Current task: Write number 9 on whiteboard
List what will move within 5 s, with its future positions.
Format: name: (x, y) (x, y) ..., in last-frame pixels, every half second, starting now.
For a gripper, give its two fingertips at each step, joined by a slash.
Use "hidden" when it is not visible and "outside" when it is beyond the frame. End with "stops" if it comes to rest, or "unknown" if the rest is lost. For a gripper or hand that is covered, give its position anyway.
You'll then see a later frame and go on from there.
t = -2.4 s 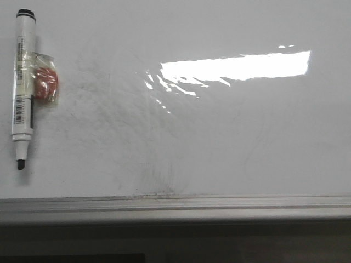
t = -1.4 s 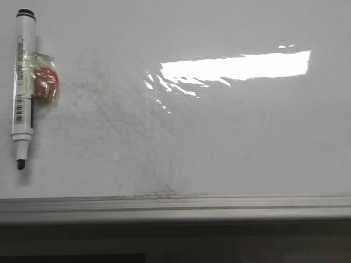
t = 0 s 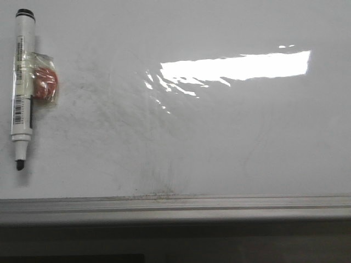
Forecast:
white marker with red magnet: (29, 86) (29, 86) (29, 86) (32, 87) (51, 83) (84, 82) (90, 82) (90, 80) (107, 66) (154, 13) (169, 33)
left gripper: outside outside (9, 84)/(0, 90) (53, 107)/(39, 108) (52, 121)/(43, 117) (74, 137)/(58, 118) (77, 139)/(60, 118) (74, 135)/(57, 113) (59, 117)/(44, 94) outside outside
right gripper: outside outside outside outside outside outside (57, 41)/(114, 50) (71, 44)/(103, 48) (76, 43)/(109, 47) outside outside

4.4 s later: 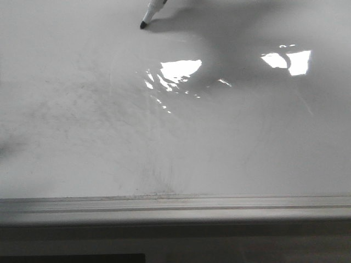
white marker with red magnet: (152, 10) (163, 23) (192, 74) (117, 62) (73, 56) (54, 66) (38, 80) (26, 90) stops
left gripper: outside outside outside (67, 105)/(48, 82) (75, 101)/(50, 82) (66, 103)/(44, 93) (53, 107)/(36, 106) (42, 106)/(27, 114) (40, 87)/(15, 103) (38, 75)/(8, 96) outside
right gripper: outside outside (185, 41)/(213, 45) (100, 9)/(133, 17) (56, 0)/(91, 10) (43, 0)/(93, 14) (34, 0)/(101, 19) (26, 0)/(107, 23) outside outside outside

